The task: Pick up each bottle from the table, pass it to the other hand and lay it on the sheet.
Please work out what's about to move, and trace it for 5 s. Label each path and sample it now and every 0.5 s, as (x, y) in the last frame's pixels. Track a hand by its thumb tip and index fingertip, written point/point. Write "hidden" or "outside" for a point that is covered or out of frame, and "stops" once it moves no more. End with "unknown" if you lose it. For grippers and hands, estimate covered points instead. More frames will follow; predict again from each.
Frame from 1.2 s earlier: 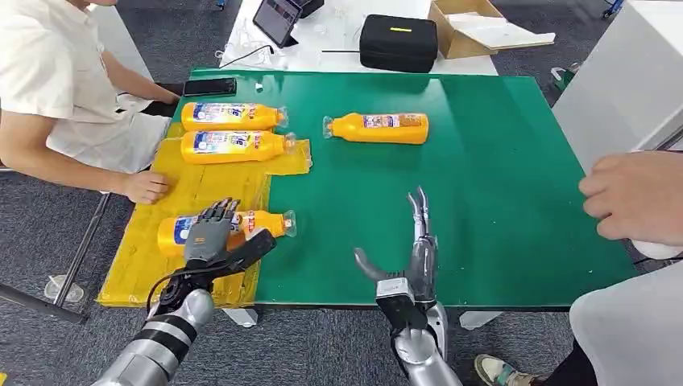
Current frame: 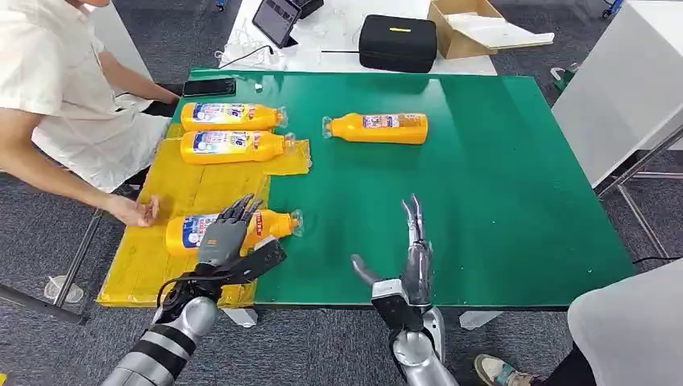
orange bottle: (234, 230) (234, 230) (234, 230) (234, 230) (234, 230) (234, 230) (234, 213) (234, 183) (234, 172) stops
orange bottle: (378, 128) (378, 128) (382, 131) (395, 193) (397, 219) stops
white cup with black lid: hidden hidden hidden hidden (652, 45) (650, 55) (643, 60) (633, 61) (619, 72) (602, 88) (585, 104)
left robot hand: (267, 244)/(261, 200) (271, 247)/(264, 197) (295, 267)/(267, 198) (309, 262)/(275, 193) (330, 263)/(299, 191) (341, 260)/(312, 186) (344, 258)/(315, 184) (341, 257)/(311, 184) stops
right robot hand: (354, 257)/(403, 202) (354, 257)/(402, 202) (410, 259)/(423, 204) (437, 251)/(444, 198) (429, 242)/(428, 189) (413, 240)/(414, 189) (413, 238)/(419, 188) (425, 237)/(437, 187) (427, 237)/(440, 188) (423, 237)/(434, 191) (420, 237)/(427, 194)
human hand on the left: (155, 198)/(156, 214) (316, 126)/(326, 115) (333, 134)/(346, 121) (338, 197)/(351, 190) (335, 214)/(351, 209) (308, 217)/(325, 211) (277, 207)/(294, 207) (241, 187)/(258, 200) (213, 182)/(229, 199) (189, 187)/(203, 203) (164, 191)/(178, 207)
human hand on the right: outside outside outside outside (645, 53)/(621, 32) (641, 65)/(621, 45) (633, 69)/(616, 51) (624, 69)/(608, 53) (610, 79)/(596, 63) (594, 94)/(580, 79) (578, 110)/(564, 95)

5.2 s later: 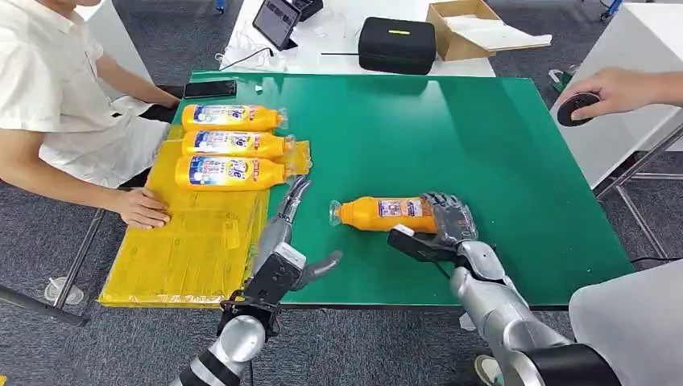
orange bottle: (396, 214) (388, 212) (380, 209) (396, 208) (382, 212) (343, 215) (308, 219) (288, 223) (282, 225) (280, 222) (275, 220)
white cup with black lid: (578, 111) (601, 93) (624, 75) (655, 72) (680, 72) hidden hidden hidden hidden hidden hidden
left robot hand: (340, 254)/(309, 181) (337, 252)/(301, 180) (333, 251)/(293, 178) (287, 266)/(235, 208) (291, 274)/(252, 221) (306, 272)/(274, 219) (311, 257)/(279, 212) (305, 248)/(277, 196) (306, 251)/(277, 190) (305, 248)/(279, 193) (299, 241)/(281, 195)
right robot hand: (418, 237)/(425, 195) (415, 236)/(420, 197) (411, 235)/(415, 198) (413, 251)/(429, 209) (398, 255)/(417, 212) (367, 254)/(383, 207) (339, 256)/(350, 204) (322, 261)/(331, 208) (317, 264)/(324, 210) (313, 262)/(321, 209) (309, 262)/(317, 208)
human hand on the right: (572, 116)/(558, 101) (597, 92)/(578, 83) (621, 68)/(598, 64) (656, 60)/(630, 62) (680, 53)/(658, 63) outside outside outside outside outside outside

